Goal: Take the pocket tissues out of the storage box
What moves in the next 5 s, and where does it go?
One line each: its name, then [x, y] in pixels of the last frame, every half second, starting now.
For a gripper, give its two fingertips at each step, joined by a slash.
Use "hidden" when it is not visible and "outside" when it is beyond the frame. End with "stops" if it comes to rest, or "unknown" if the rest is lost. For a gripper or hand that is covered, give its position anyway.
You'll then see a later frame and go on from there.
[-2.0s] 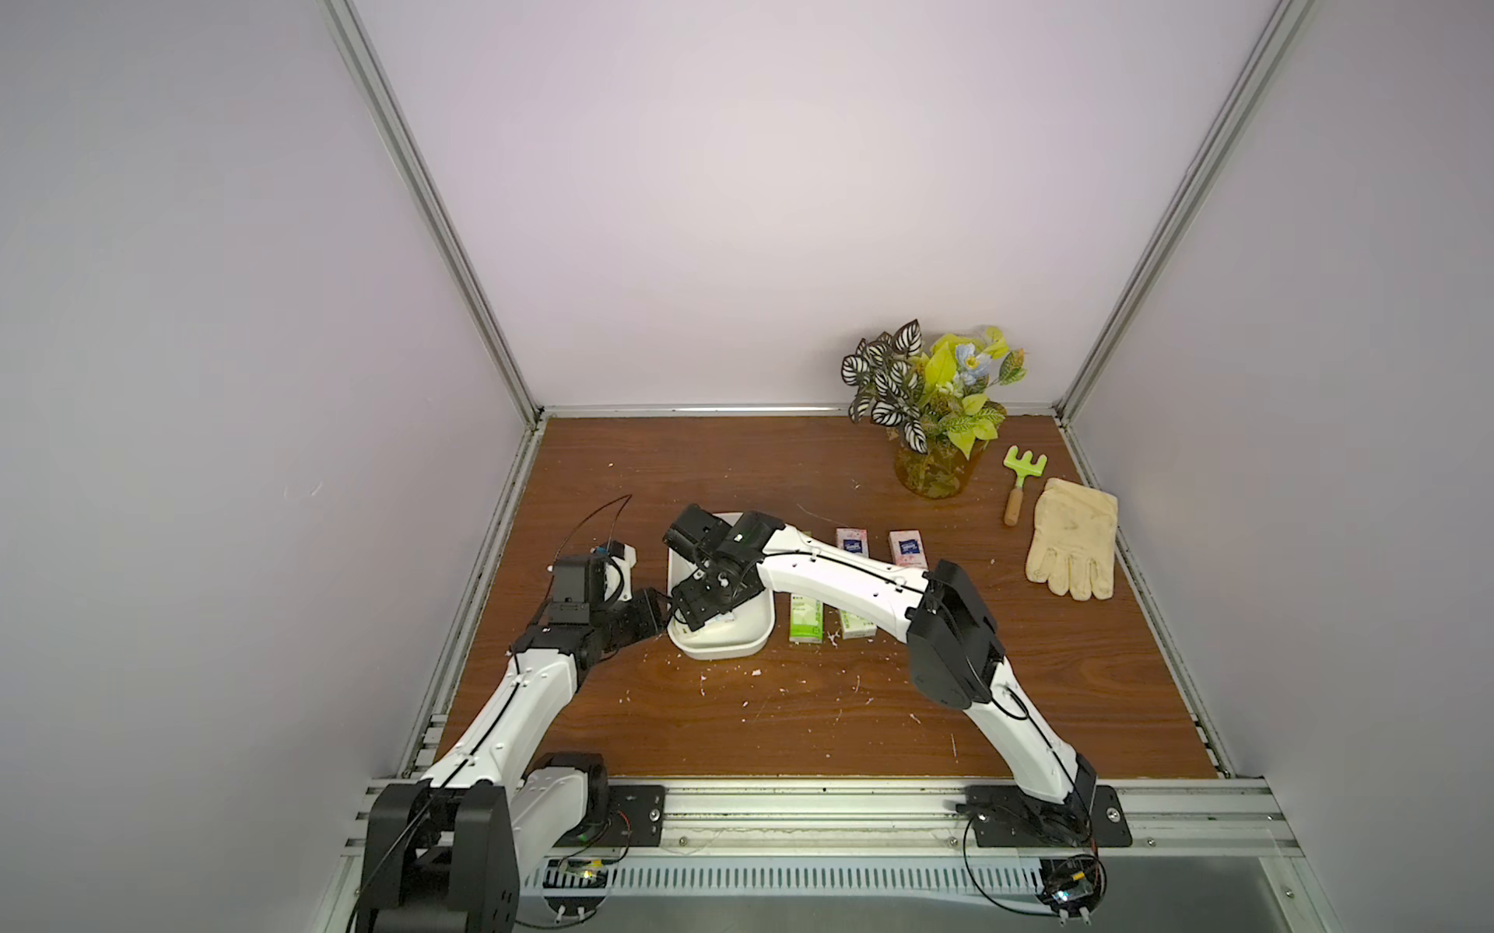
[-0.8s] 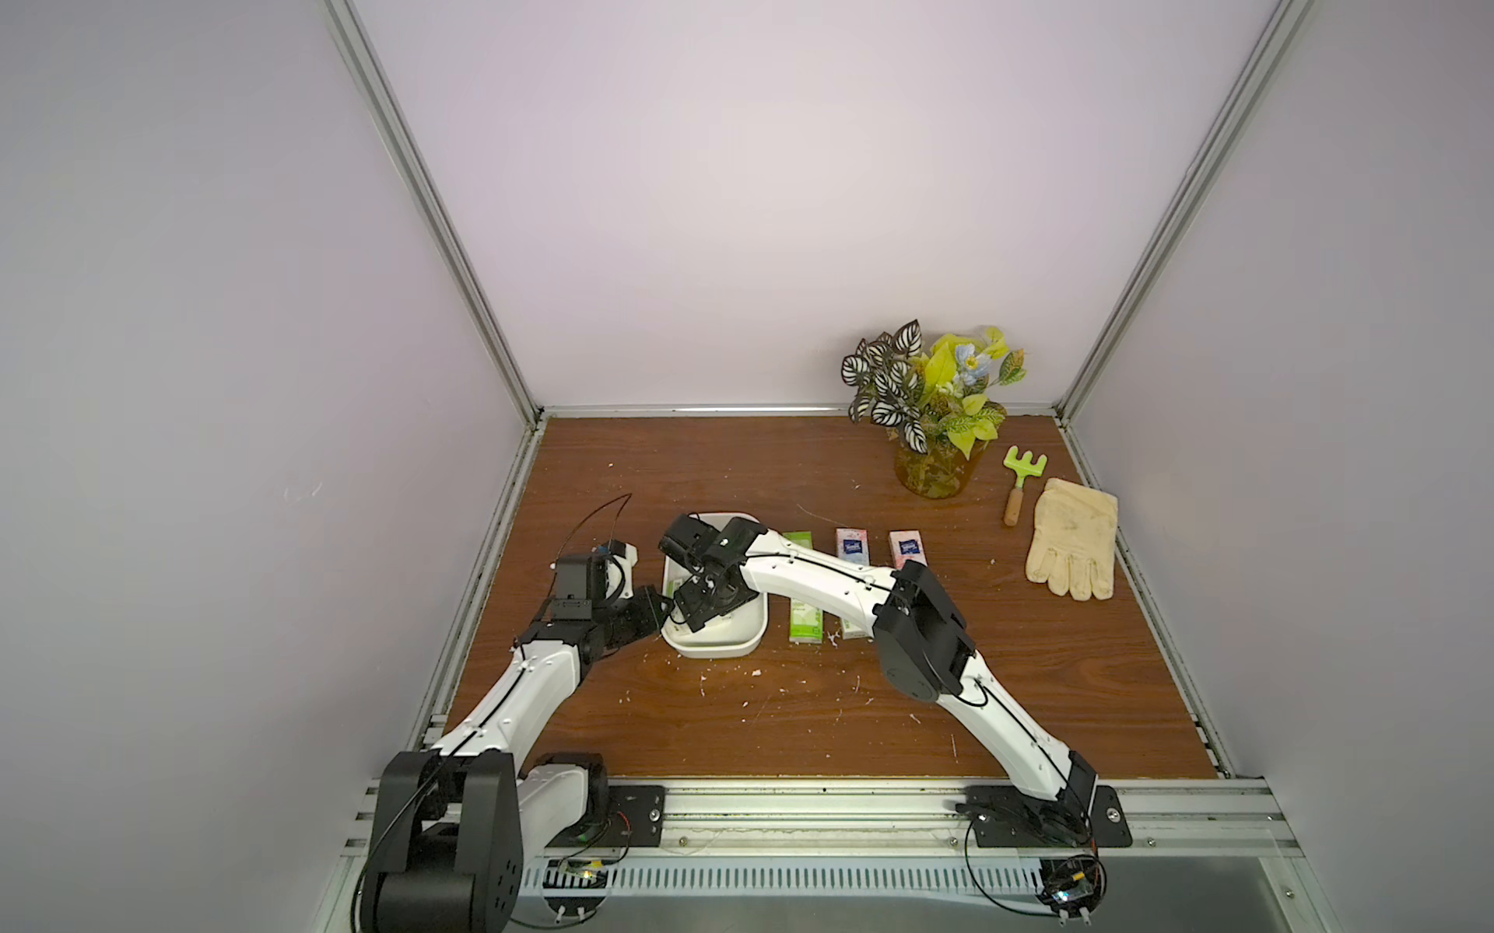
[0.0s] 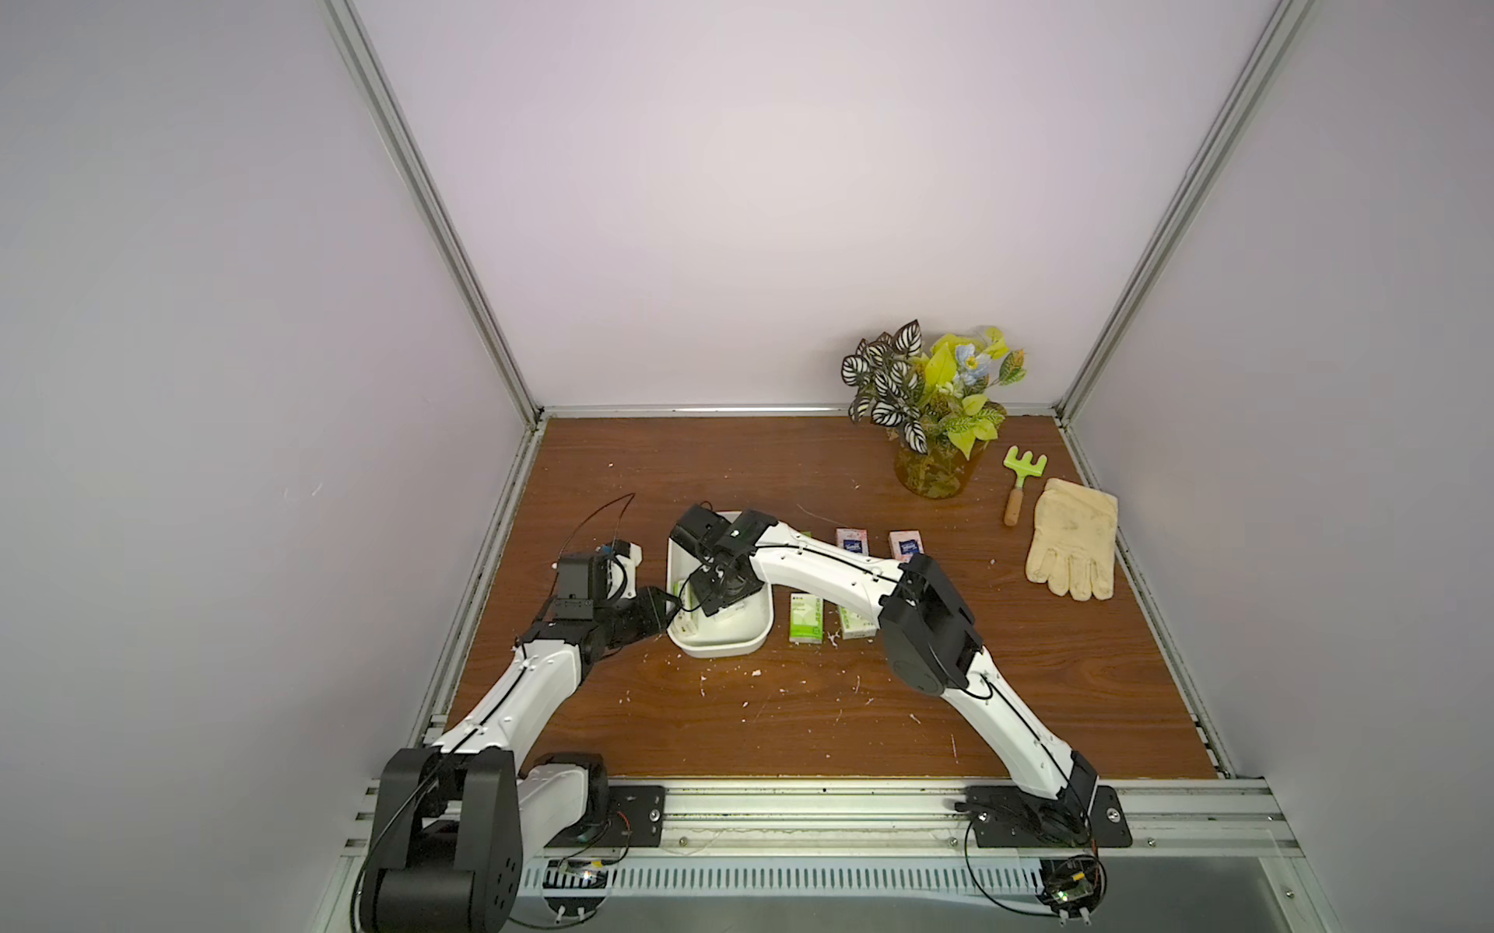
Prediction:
pink and blue tissue pack: hidden hidden [805, 644] [812, 681] [817, 693] stops
robot's left gripper: [673, 606]/[682, 601] [655, 584]/[684, 574] [646, 571]/[677, 561] [646, 571]/[677, 562] [646, 573]/[677, 563] [642, 572]/[677, 561] [639, 574]/[667, 562] [656, 607]/[667, 599] [665, 607]/[670, 604] stops
robot's right gripper: [707, 601]/[732, 588] [722, 574]/[750, 562] [787, 643]/[817, 635] [794, 684]/[825, 677] [797, 700]/[834, 691] [776, 669]/[825, 657] [707, 559]/[751, 549] [684, 587]/[719, 577] [673, 607]/[705, 598] [675, 606]/[706, 597] [711, 596]/[742, 586]

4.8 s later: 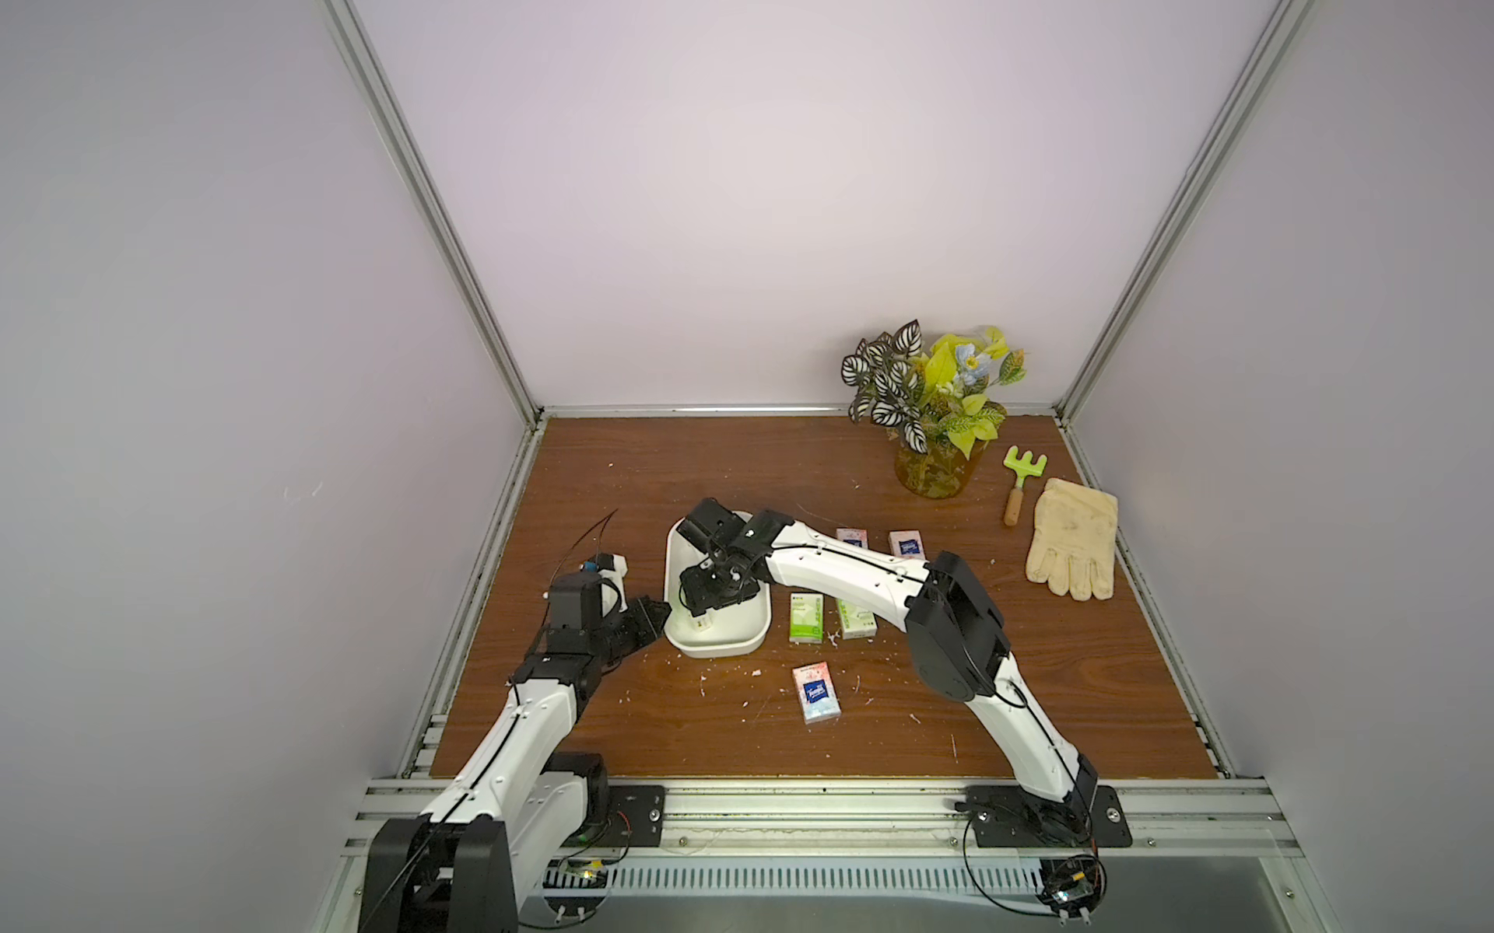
green tissue pack: [696, 604] [701, 602] [703, 602] hidden hidden [761, 562] [810, 612] [870, 673] [869, 686] stops
robot's left gripper: [668, 608]/[671, 606] [669, 608]/[672, 606] [669, 609]/[672, 607] [670, 609]/[672, 608] [670, 609]/[673, 608] [661, 576]/[677, 568] [655, 566]/[675, 556] stops
robot's right gripper: [690, 602]/[720, 593] [714, 588]/[748, 574] [676, 590]/[704, 563] [693, 611]/[710, 592] [701, 600]/[710, 592] [741, 567]/[751, 560] [853, 628]/[864, 625] [881, 682]/[892, 681] [864, 688]/[873, 688] [867, 686]/[888, 691] [872, 678]/[902, 683]

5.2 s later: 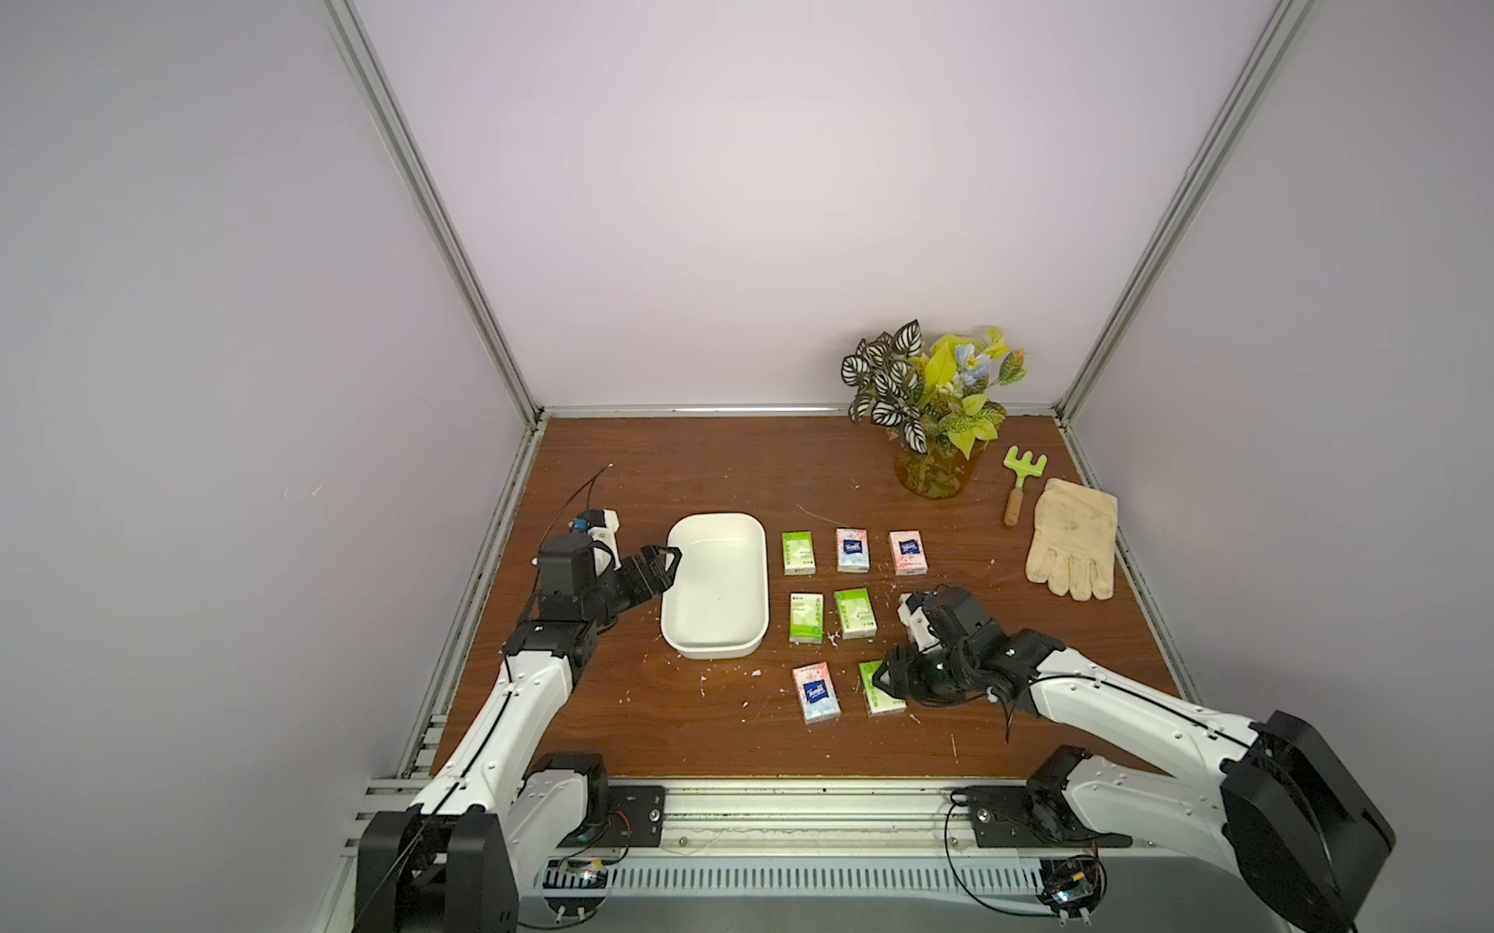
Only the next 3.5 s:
robot's left gripper: [649, 567]/[679, 551] [649, 568]/[680, 552] [626, 537]/[668, 519] [551, 490]/[609, 469] [529, 549]/[586, 520] [527, 561]/[582, 531] [558, 562]/[613, 544] [570, 550]/[626, 538]
robot's right gripper: [872, 683]/[900, 686] [865, 681]/[892, 685] [887, 573]/[921, 575] [990, 483]/[1033, 497] [1010, 560]/[1068, 577] [988, 558]/[1044, 566] [974, 543]/[1029, 543] [973, 543]/[1028, 543]

